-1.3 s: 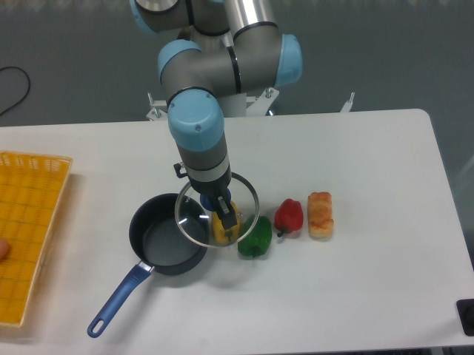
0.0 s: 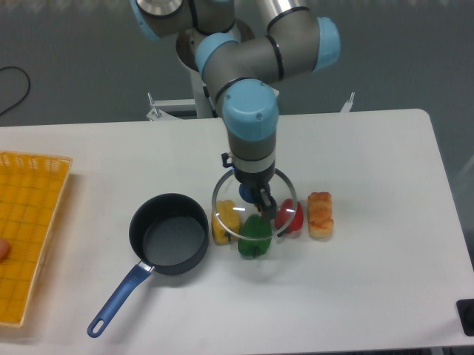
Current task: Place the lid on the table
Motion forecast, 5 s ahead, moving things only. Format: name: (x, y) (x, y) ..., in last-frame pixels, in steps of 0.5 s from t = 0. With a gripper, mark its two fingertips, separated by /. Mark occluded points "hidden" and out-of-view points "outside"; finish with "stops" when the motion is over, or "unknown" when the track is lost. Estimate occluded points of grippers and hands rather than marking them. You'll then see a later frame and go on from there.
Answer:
glass lid with blue knob: (254, 203) (279, 196) (310, 190) (340, 185) (362, 184) (374, 188) (380, 195) (380, 200) (379, 204) stops
gripper: (259, 207)/(250, 190) (284, 201)/(276, 183) (315, 193)/(308, 176) (344, 191)/(338, 174) (368, 188)/(361, 171) (376, 194)/(370, 177) (385, 201)/(379, 185) (385, 206)/(379, 190) (383, 209)/(377, 194) stops

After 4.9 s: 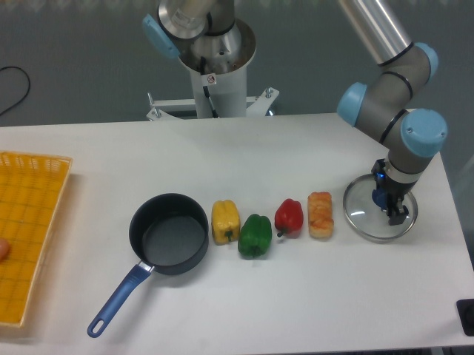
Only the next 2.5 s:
gripper: (384, 212)/(379, 196) (384, 213)/(379, 197) (383, 214)/(378, 198) (384, 215)/(377, 197) (385, 218)/(376, 192) (389, 217)/(377, 184)

